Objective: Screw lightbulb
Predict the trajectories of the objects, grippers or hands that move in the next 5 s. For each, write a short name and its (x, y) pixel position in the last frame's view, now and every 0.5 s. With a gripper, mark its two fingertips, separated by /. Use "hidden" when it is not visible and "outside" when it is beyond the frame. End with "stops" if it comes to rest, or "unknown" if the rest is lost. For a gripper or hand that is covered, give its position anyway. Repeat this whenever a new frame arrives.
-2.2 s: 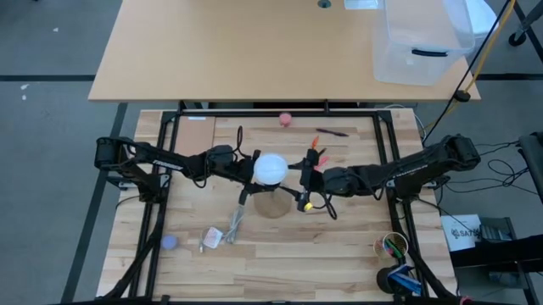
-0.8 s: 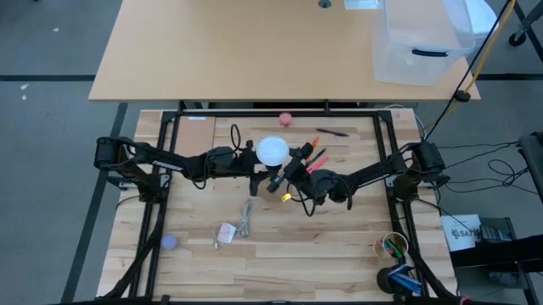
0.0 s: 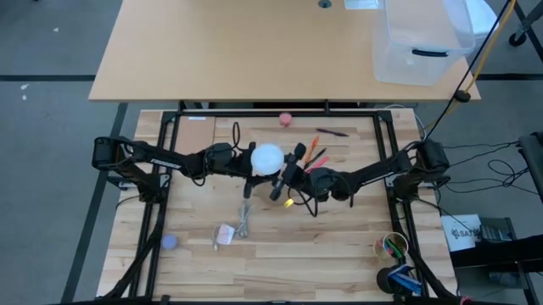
white globe lightbulb: (267, 160) (264, 170) (268, 177) (269, 174) (273, 167) (276, 159) stops
lamp with round wooden base: (272, 182) (272, 192) (273, 198) (273, 197) (273, 191) (276, 180) (278, 183) (280, 187) (281, 188) (280, 187) (278, 184)
robot's left gripper: (277, 172)/(276, 182) (276, 182)/(272, 193) (274, 188)/(270, 198) (275, 186)/(271, 196) (277, 172)/(276, 183) (272, 161)/(274, 170) (275, 176)/(273, 185) (276, 169)/(275, 183) (282, 171)/(280, 186) (288, 168)/(288, 182) (288, 170)/(288, 177)
robot's right gripper: (260, 164)/(266, 153) (258, 176)/(259, 164) (263, 187)/(259, 175) (263, 189)/(259, 172) (264, 174)/(267, 156) (266, 166)/(273, 149) stops

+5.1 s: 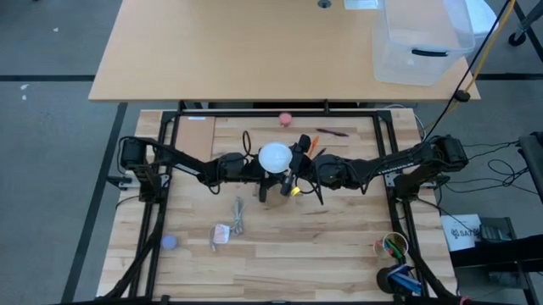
white globe lightbulb: (275, 158) (275, 160) (274, 160) (275, 158) (275, 157) (274, 152) (273, 147) (273, 146) (273, 149) (271, 151) (268, 154)
robot's left gripper: (288, 170)/(288, 176) (288, 171)/(288, 178) (287, 171)/(288, 178) (287, 171)/(288, 178) (287, 170)/(288, 176) (285, 162)/(287, 169) (283, 158)/(286, 164) (284, 161)/(285, 164) (284, 162)/(285, 165) (286, 168)/(286, 171) (285, 181)/(284, 183)
robot's right gripper: (266, 165)/(273, 149) (265, 170)/(272, 153) (266, 174)/(273, 155) (270, 175)/(280, 154) (280, 182)/(296, 164) (270, 174)/(285, 162) (268, 165)/(280, 154) (269, 162)/(282, 151) (267, 158)/(278, 146) (270, 159)/(276, 149) (265, 164)/(268, 154)

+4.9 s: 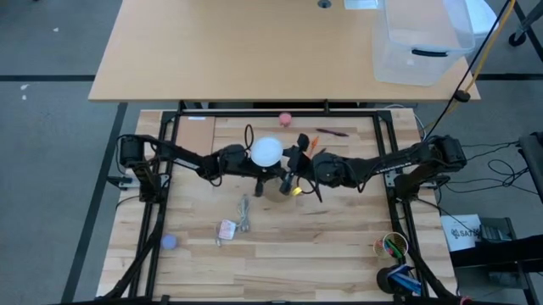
white globe lightbulb: (266, 152) (271, 156) (272, 156) (272, 156) (272, 155) (272, 155) (271, 157) (270, 160) (272, 165) stops
lamp with round wooden base: (275, 180) (275, 187) (275, 186) (276, 186) (276, 186) (276, 186) (275, 186) (274, 187) (274, 191) stops
bundled power cord with tag: (235, 222) (229, 227) (229, 227) (229, 227) (229, 227) (229, 227) (229, 227) (228, 227) (226, 228) stops
robot's left gripper: (286, 176)/(285, 179) (284, 184)/(284, 185) (284, 182)/(284, 183) (284, 179)/(284, 181) (284, 179)/(284, 180) (284, 179)/(284, 180) (284, 179)/(284, 181) (283, 184)/(283, 186) (282, 191)/(281, 192) stops
robot's right gripper: (267, 161)/(271, 151) (270, 167)/(272, 154) (285, 176)/(290, 158) (279, 185)/(287, 170) (277, 174)/(289, 162) (269, 169)/(280, 156) (267, 165)/(272, 157) (267, 170)/(270, 161) (268, 180)/(267, 170) (274, 189)/(270, 172) (288, 187)/(290, 166)

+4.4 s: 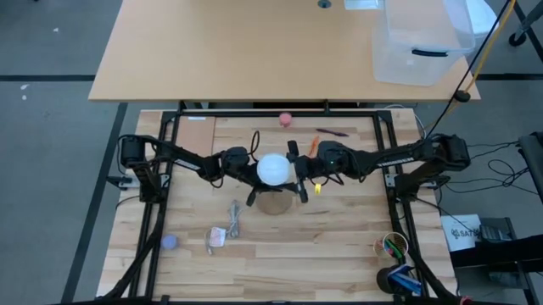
white globe lightbulb: (273, 169) (274, 168) (275, 167) (277, 166) (277, 164) (277, 158) (277, 156) (276, 157) (273, 158) (272, 162) (274, 165)
lamp with round wooden base: (274, 194) (274, 193) (275, 193) (275, 192) (275, 190) (276, 186) (276, 183) (276, 183) (274, 185) (273, 188) (272, 191)
robot's left gripper: (282, 191)/(281, 192) (282, 191)/(281, 192) (284, 185)/(283, 187) (284, 185)/(284, 187) (284, 184)/(284, 186) (285, 176)/(285, 177) (285, 175)/(284, 177) (285, 175)/(284, 176) (284, 179)/(284, 180) (282, 184)/(282, 185) (282, 185)/(282, 186)
robot's right gripper: (271, 188)/(268, 172) (287, 186)/(288, 166) (278, 192)/(284, 176) (281, 184)/(291, 175) (282, 184)/(292, 175) (282, 180)/(292, 172) (272, 173)/(283, 161) (268, 165)/(275, 156) (268, 167)/(273, 159) (265, 176)/(265, 166) (265, 181)/(267, 169)

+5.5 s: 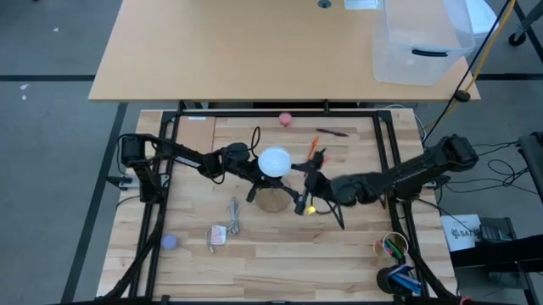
white globe lightbulb: (274, 163) (275, 160) (275, 158) (273, 159) (267, 160) (263, 165) (267, 166) (269, 166) (272, 161) (274, 155) (274, 153)
robot's left gripper: (282, 185)/(282, 186) (283, 183)/(282, 184) (284, 179)/(283, 180) (284, 179)/(284, 181) (282, 185)/(282, 186) (279, 192)/(278, 194) (278, 194)/(277, 196) (278, 194)/(277, 195) (281, 187)/(280, 189) (285, 174)/(284, 175) (285, 174)/(285, 175)
robot's right gripper: (277, 183)/(285, 165) (279, 183)/(290, 169) (268, 172)/(282, 161) (266, 164)/(276, 156) (262, 163)/(269, 155) (261, 178)/(263, 167) (263, 185)/(263, 170) (273, 184)/(278, 165) (284, 184)/(296, 168) (273, 178)/(288, 166) (268, 167)/(283, 157)

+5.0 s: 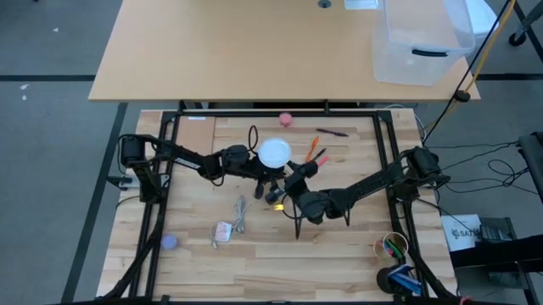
white globe lightbulb: (274, 153) (271, 155) (267, 157) (261, 160) (255, 164) (262, 167) (266, 169) (266, 168) (269, 162) (273, 147) (272, 143)
lamp with round wooden base: (276, 182) (275, 183) (273, 184) (272, 187) (270, 191) (269, 194) (269, 196) (269, 195) (271, 191) (275, 176) (274, 171)
bundled power cord with tag: (230, 225) (230, 225) (229, 225) (227, 227) (225, 229) (222, 230) (221, 231) (221, 231) (224, 229) (237, 223) (242, 222)
robot's left gripper: (285, 174)/(285, 175) (285, 175)/(285, 177) (284, 181)/(284, 182) (282, 186)/(282, 187) (277, 194)/(276, 195) (276, 196)/(275, 197) (277, 195)/(276, 196) (277, 195)/(276, 196) (281, 187)/(280, 188) (285, 167)/(285, 168) (283, 160)/(283, 161)
robot's right gripper: (268, 167)/(283, 157) (268, 160)/(276, 154) (268, 162)/(274, 155) (264, 165)/(269, 157) (257, 172)/(261, 163) (258, 179)/(265, 162) (267, 182)/(275, 164) (299, 176)/(308, 158) (301, 180)/(309, 163) (280, 166)/(291, 151) (266, 156)/(277, 141)

